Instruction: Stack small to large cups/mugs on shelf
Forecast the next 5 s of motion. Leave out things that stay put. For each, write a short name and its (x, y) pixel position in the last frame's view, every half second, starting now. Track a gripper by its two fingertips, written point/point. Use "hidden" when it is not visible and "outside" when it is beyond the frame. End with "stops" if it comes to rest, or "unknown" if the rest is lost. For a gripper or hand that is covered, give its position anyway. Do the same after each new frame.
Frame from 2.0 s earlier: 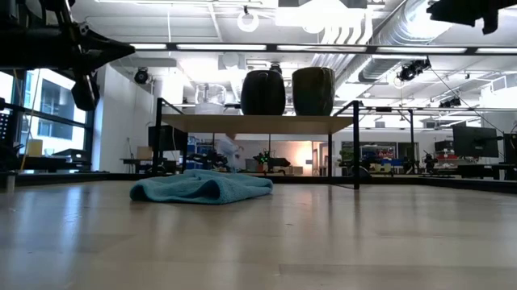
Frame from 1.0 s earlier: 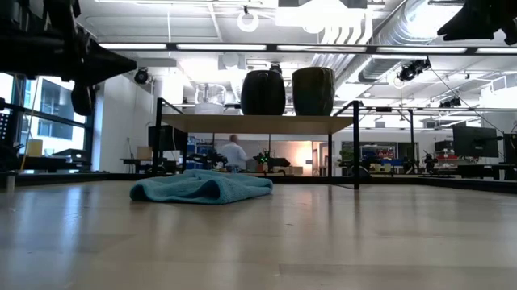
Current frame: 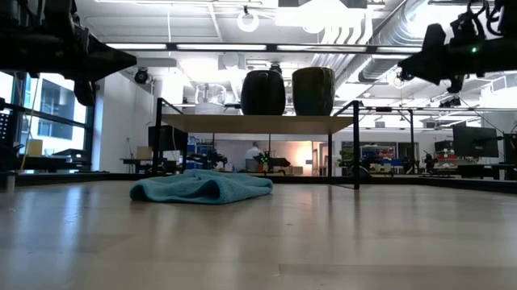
robot's left gripper: (138, 60)/(138, 60) (138, 60)/(138, 60) (138, 60)/(138, 60) (138, 65)/(138, 65) (138, 64)/(138, 64) (138, 63)/(138, 63) (138, 60)/(138, 60) (138, 62)/(138, 61) (138, 68)/(138, 68) (136, 44)/(136, 44) (121, 4)/(121, 4)
robot's right gripper: (398, 63)/(401, 68) (395, 79)/(398, 83) (389, 91)/(391, 96) (385, 87)/(386, 93) (385, 83)/(384, 90) (388, 51)/(386, 58) (397, 45)/(395, 52) (405, 28)/(402, 35) (405, 43)/(403, 49) (423, 8)/(415, 16) (424, 2)/(416, 10)

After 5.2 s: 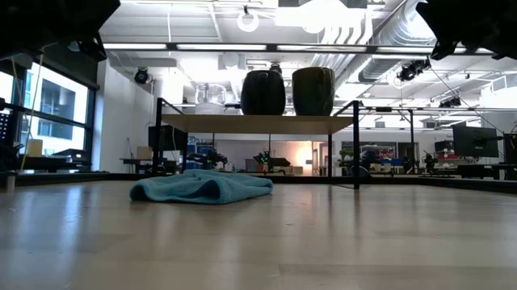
robot's left gripper: outside outside outside (121, 13)/(121, 13) (128, 46)/(128, 46) (128, 57)/(128, 57) stops
robot's right gripper: outside/(417, 6) outside/(417, 6) outside/(418, 4) (415, 31)/(407, 38) (409, 57)/(403, 63) (409, 65)/(403, 70) stops

